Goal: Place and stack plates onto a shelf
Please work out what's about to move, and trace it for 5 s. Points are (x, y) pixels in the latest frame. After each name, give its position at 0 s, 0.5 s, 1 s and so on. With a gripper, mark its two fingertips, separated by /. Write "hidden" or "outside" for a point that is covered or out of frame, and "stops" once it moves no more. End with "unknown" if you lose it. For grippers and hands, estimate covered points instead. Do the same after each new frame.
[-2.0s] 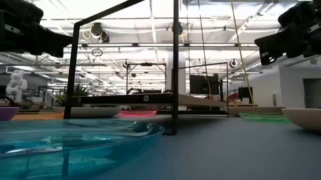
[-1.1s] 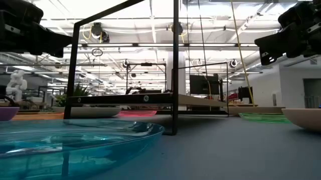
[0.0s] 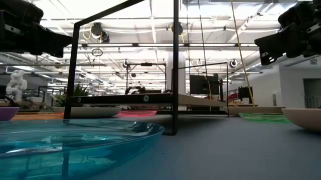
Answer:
robot's right gripper: (257, 51)/(257, 51) (252, 53)/(252, 53) (251, 52)/(251, 52) (250, 48)/(250, 48) (247, 23)/(247, 23) (231, 1)/(231, 1) outside outside (239, 6)/(239, 6) stops

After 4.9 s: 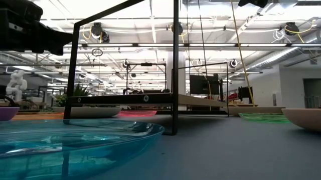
robot's left gripper: (74, 36)/(74, 36) (78, 18)/(78, 18) outside outside outside outside stops
robot's right gripper: (239, 6)/(239, 6) (240, 7)/(240, 7) (240, 7)/(240, 7) (244, 21)/(244, 21) (250, 38)/(250, 38) (271, 73)/(271, 73) (272, 91)/(273, 91) (262, 100)/(263, 99) (261, 101)/(256, 99) (267, 107)/(261, 105) (268, 111)/(266, 110)

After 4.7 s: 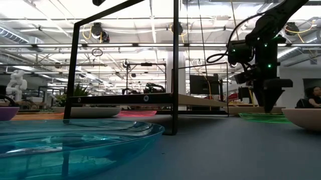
beige plate: (257, 111) (258, 107) (260, 104) (257, 87) (253, 67) (246, 49) (232, 38) (217, 27) (197, 19) (174, 19) (178, 43)
robot's right gripper: (267, 109)/(262, 107) (266, 111)/(265, 110) (267, 101)/(267, 101) (264, 83)/(264, 83) (255, 58)/(255, 58) (248, 43)/(248, 43) (238, 31)/(238, 31) (222, 20)/(222, 20) (207, 9)/(207, 9) (193, 12)/(193, 12) (205, 39)/(205, 39)

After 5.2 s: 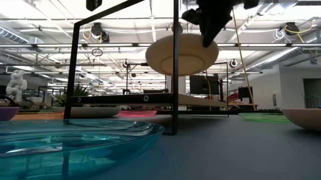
beige plate: (182, 55) (187, 75) (187, 84) (187, 87) (186, 90) (186, 93) (187, 94) (191, 94) stops
robot's left gripper: outside outside outside outside outside outside outside outside (93, 34)/(94, 33) (51, 64)/(52, 63) (22, 91)/(30, 87)
robot's right gripper: (207, 50)/(207, 50) (210, 69)/(210, 69) (211, 79)/(211, 79) (205, 80)/(205, 80) (211, 92)/(211, 92) (211, 96)/(211, 96) (212, 97)/(211, 96) (215, 96)/(208, 95) (215, 65)/(211, 66) (213, 47)/(212, 52) (215, 40)/(214, 46)

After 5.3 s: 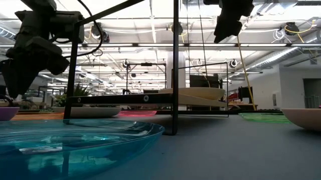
translucent orange plate: (36, 116) (36, 116) (36, 116) (36, 116) (36, 116) (36, 116) (38, 116) (42, 116) (41, 108) (67, 73) (99, 37)
robot's left gripper: (13, 97)/(21, 94) (20, 99)/(29, 96) (35, 103)/(41, 100) (33, 109)/(39, 108) (36, 112)/(41, 111) (17, 118)/(24, 117) (26, 119)/(30, 118) (32, 116)/(32, 116) (33, 101)/(33, 101) (58, 69)/(58, 69) (84, 41)/(84, 41)
robot's right gripper: (218, 37)/(217, 44) (220, 36)/(218, 43) (221, 37)/(219, 44) (221, 37)/(219, 44) (221, 37)/(219, 44) (222, 37)/(220, 44) (222, 37)/(220, 44) (222, 38)/(219, 44) (222, 38)/(219, 44) (221, 37)/(218, 44) (225, 34)/(223, 41)

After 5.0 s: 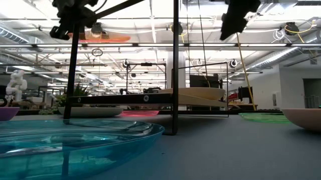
translucent orange plate: (99, 37) (116, 42) (133, 47) (143, 54) (149, 69) (153, 83) (156, 87) (156, 89) (156, 90) (159, 93) (159, 93)
robot's left gripper: (84, 41)/(84, 41) (99, 29)/(99, 29) (118, 44)/(118, 44) (120, 59)/(120, 59) (129, 70)/(129, 70) (130, 83)/(130, 83) (128, 87)/(128, 87) (128, 87)/(128, 87) (125, 89)/(129, 85) (117, 85)/(122, 80) (108, 63)/(112, 58)
robot's right gripper: (225, 34)/(223, 41) (240, 17)/(240, 26) (248, 18)/(247, 26) (258, 14)/(257, 24) (260, 12)/(260, 23) (259, 12)/(259, 23) (259, 12)/(259, 23) (259, 12)/(259, 23) (259, 12)/(259, 23) (268, 28)/(269, 37) (284, 50)/(289, 56)

